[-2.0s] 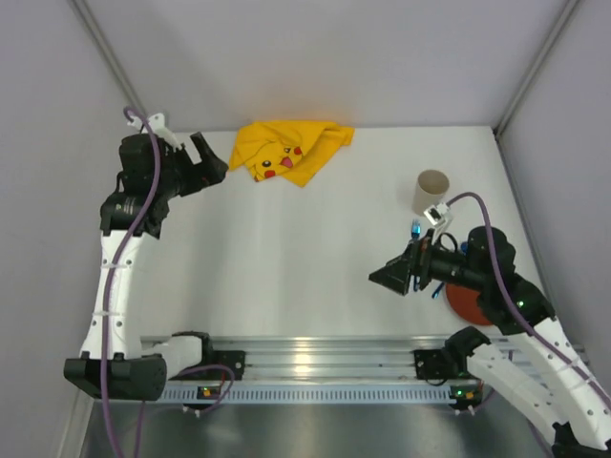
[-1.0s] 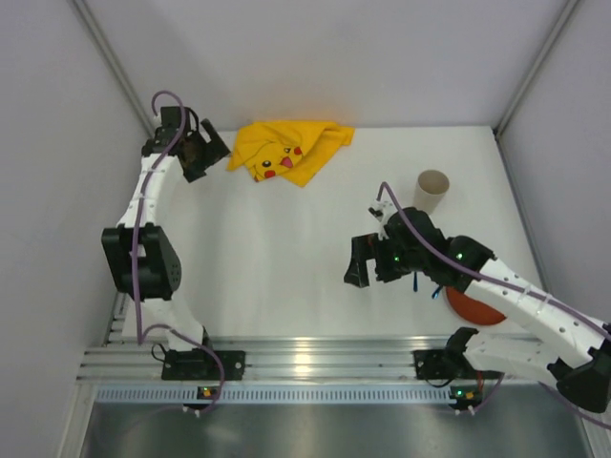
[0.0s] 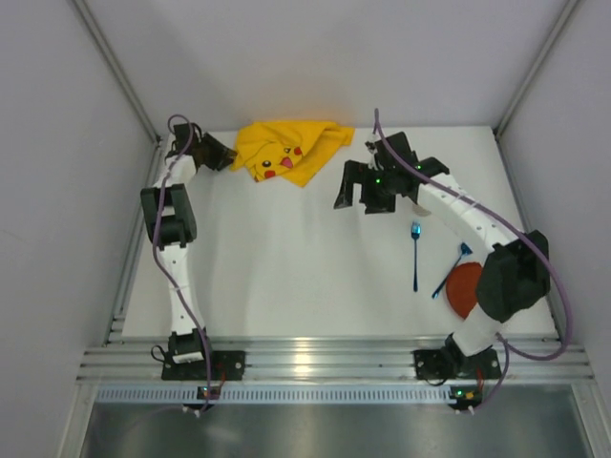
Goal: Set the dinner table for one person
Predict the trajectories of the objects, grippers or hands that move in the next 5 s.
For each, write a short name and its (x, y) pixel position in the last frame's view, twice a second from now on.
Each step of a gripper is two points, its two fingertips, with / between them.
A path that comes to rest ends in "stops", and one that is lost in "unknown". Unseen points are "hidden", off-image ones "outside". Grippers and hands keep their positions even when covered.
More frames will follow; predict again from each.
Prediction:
yellow Pikachu placemat: (289, 150) (298, 154) (301, 163) (302, 173) (299, 198) (295, 225) (296, 238) (296, 239) (298, 239) (298, 240) (304, 242)
robot's left gripper: (234, 161)/(238, 155) (255, 173)/(255, 173) (262, 195)/(262, 195) (257, 207)/(257, 207) (233, 225)/(233, 225) (213, 242)/(213, 242) (192, 254)/(217, 233) (221, 204)/(236, 192) (248, 203)/(256, 197) (249, 204)/(249, 204) (228, 213)/(228, 213)
robot's right gripper: (336, 205)/(366, 210) (325, 163)/(348, 176) (319, 184)/(331, 190) (334, 202)/(334, 202) (361, 227)/(361, 227) (376, 251)/(376, 251) (373, 256)/(406, 260) (343, 185)/(370, 189) (351, 203)/(370, 208) (361, 212)/(361, 212) (387, 214)/(387, 214)

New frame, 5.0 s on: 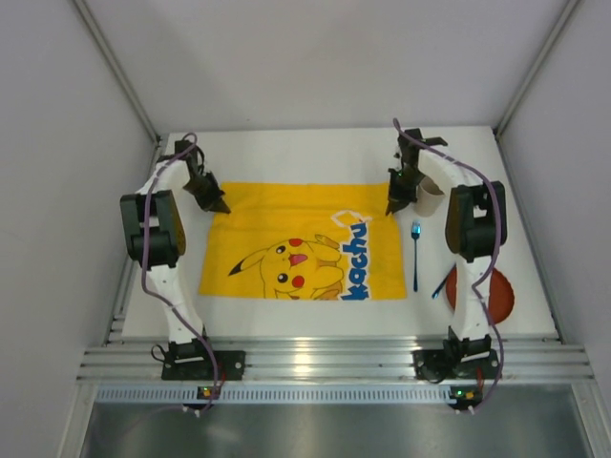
beige cup: (431, 194) (431, 194) (437, 196) (437, 196) (437, 196) (437, 196) (438, 197) (415, 177) (386, 181) (368, 190) (368, 190)
robot's left gripper: (228, 211)/(228, 211) (225, 218)/(225, 218) (210, 211)/(233, 194) (225, 205)/(247, 189) (231, 199)/(252, 183) (233, 188)/(253, 173) (232, 187)/(252, 170) (225, 201)/(247, 183) (242, 247)/(266, 232) (240, 247)/(264, 232) (246, 247)/(273, 233)
robot's right gripper: (387, 214)/(388, 214) (384, 201)/(387, 201) (382, 175)/(413, 181) (430, 173)/(464, 185) (441, 184)/(475, 197) (441, 193)/(475, 206) (454, 202)/(461, 205) (449, 188)/(449, 188) (385, 189)/(386, 189) (368, 190)/(397, 192) (450, 176)/(484, 192)

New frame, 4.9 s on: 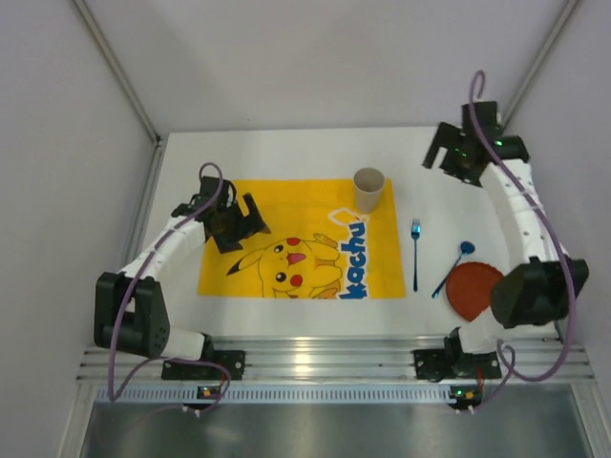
blue spoon: (453, 268) (453, 268) (453, 268) (455, 257) (447, 256) (444, 259) (444, 260) (433, 244) (387, 243) (365, 251) (362, 253)
red plate: (479, 293) (479, 293) (479, 293) (480, 281) (478, 275) stops
robot's left gripper: (243, 247)/(269, 232) (266, 256)/(291, 245) (268, 256)/(293, 245) (266, 256)/(292, 245) (267, 255)/(292, 244) (265, 255)/(290, 244) (262, 260)/(288, 250) (261, 261)/(287, 251) (261, 259)/(287, 248) (257, 255)/(284, 245) (255, 259)/(282, 248)
robot's right gripper: (427, 167)/(461, 180) (455, 276)/(476, 295) (446, 270)/(463, 283) (451, 267)/(451, 267) (449, 252)/(451, 254) (434, 266)/(442, 270) (439, 263)/(444, 265) (437, 256)/(437, 256) (386, 244)/(386, 244) (365, 258)/(366, 258) (367, 243)/(384, 244)

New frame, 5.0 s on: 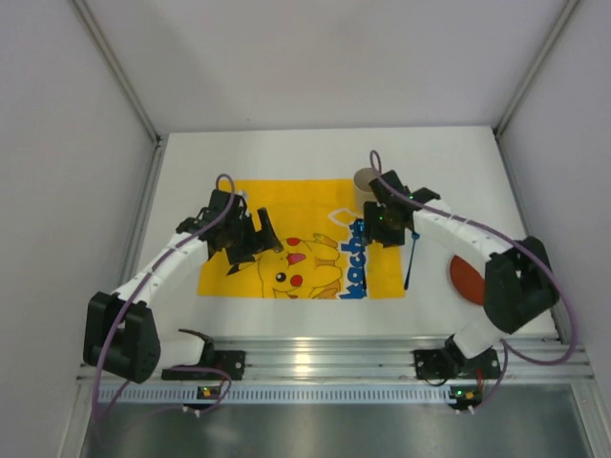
blue fork: (412, 253) (412, 253) (409, 248) (408, 247) (408, 245) (415, 232) (406, 213) (398, 209) (390, 211) (278, 198) (251, 225)
robot's left gripper: (255, 259)/(282, 248) (257, 261)/(284, 250) (257, 262)/(284, 252) (255, 263)/(282, 254) (256, 259)/(283, 250) (269, 235)/(297, 229) (341, 221)/(366, 222) (382, 230)/(402, 232) (398, 235)/(398, 235) (278, 217)/(278, 217) (262, 243)/(262, 243)
robot's right gripper: (367, 243)/(385, 244) (418, 252)/(429, 255) (411, 247)/(421, 250) (410, 241)/(419, 243) (409, 239)/(410, 239) (417, 237)/(418, 237) (408, 196)/(408, 196) (400, 201)/(401, 201) (384, 193)/(415, 205) (398, 189)/(431, 202) (397, 203)/(429, 214)

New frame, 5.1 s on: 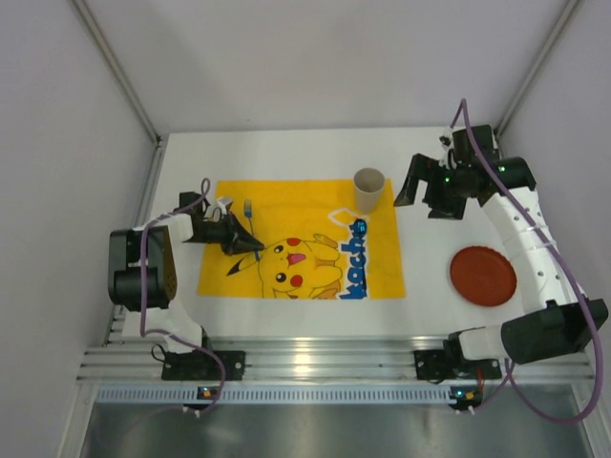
blue fork: (252, 230) (247, 244) stops
red plate: (482, 276) (482, 276) (482, 276) (482, 276) (476, 272) (479, 265) (451, 147) (314, 197) (318, 240) (318, 248) (318, 248)
robot's left gripper: (264, 245)/(264, 245) (257, 260)/(258, 258) (227, 262)/(239, 251) (230, 244)/(244, 235) (241, 247)/(254, 239) (241, 255)/(254, 247) (236, 241)/(252, 230) (191, 241)/(220, 220) (182, 263)/(211, 240) (179, 267)/(209, 244) (182, 259)/(212, 237)
robot's right gripper: (396, 203)/(429, 214) (396, 211)/(428, 222) (396, 211)/(428, 222) (448, 234)/(480, 253) (441, 257)/(456, 263) (452, 255)/(452, 256) (431, 143)/(431, 143) (283, 213)/(284, 213) (295, 257)/(295, 257) (292, 272)/(302, 262) (275, 223)/(306, 203)

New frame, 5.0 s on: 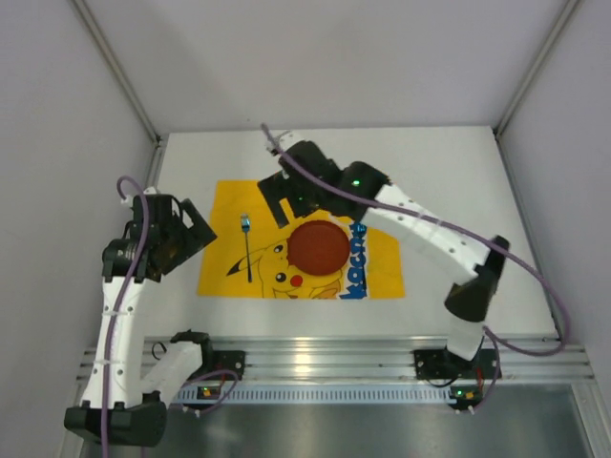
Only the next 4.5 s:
red plate: (318, 248) (318, 248) (318, 248) (324, 248) (324, 243) (309, 244) (303, 246) stops
robot's left gripper: (183, 257)/(213, 235) (253, 249)/(281, 238) (282, 239)/(299, 233) (295, 244)/(299, 243) (295, 241)/(295, 241) (278, 241)/(278, 241) (259, 244)/(283, 243) (239, 202)/(271, 199) (189, 207)/(224, 196) (173, 232)/(209, 219)
robot's right gripper: (276, 214)/(310, 194) (371, 186)/(412, 180) (414, 200)/(457, 201) (419, 202)/(462, 204) (417, 201)/(460, 203) (417, 198)/(460, 200) (419, 194)/(461, 195) (422, 186)/(464, 189) (386, 222)/(419, 225) (376, 237)/(406, 242)

